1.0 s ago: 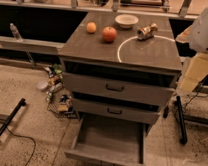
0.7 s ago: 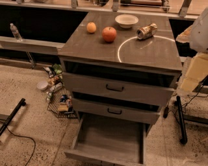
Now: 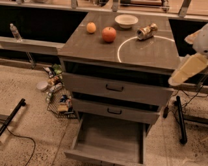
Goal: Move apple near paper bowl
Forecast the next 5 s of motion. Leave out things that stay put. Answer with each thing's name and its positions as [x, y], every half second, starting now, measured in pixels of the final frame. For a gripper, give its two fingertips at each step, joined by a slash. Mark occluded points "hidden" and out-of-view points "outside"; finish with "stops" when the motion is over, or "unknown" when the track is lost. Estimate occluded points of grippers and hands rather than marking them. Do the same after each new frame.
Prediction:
robot gripper: [171, 83]/[170, 79] [161, 69]/[161, 67] [153, 60]/[153, 57] [146, 52]/[146, 50] [132, 44]/[132, 41] [117, 41]/[118, 38] [111, 43]/[112, 40] [105, 40]/[107, 37] [98, 40]/[101, 36] [100, 39]/[104, 35] [102, 39]/[107, 33]

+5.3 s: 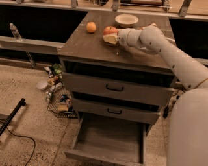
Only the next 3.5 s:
red apple: [110, 34] [119, 29] [123, 25] [122, 24] [121, 24] [121, 24] [120, 27] [120, 27]
robot gripper: [104, 38]/[109, 32] [111, 33]/[117, 28] [115, 29]/[121, 25] [115, 28]/[121, 23] [113, 27]/[119, 23] [113, 27]/[118, 23] [108, 30]/[111, 26] [116, 23]/[118, 19]

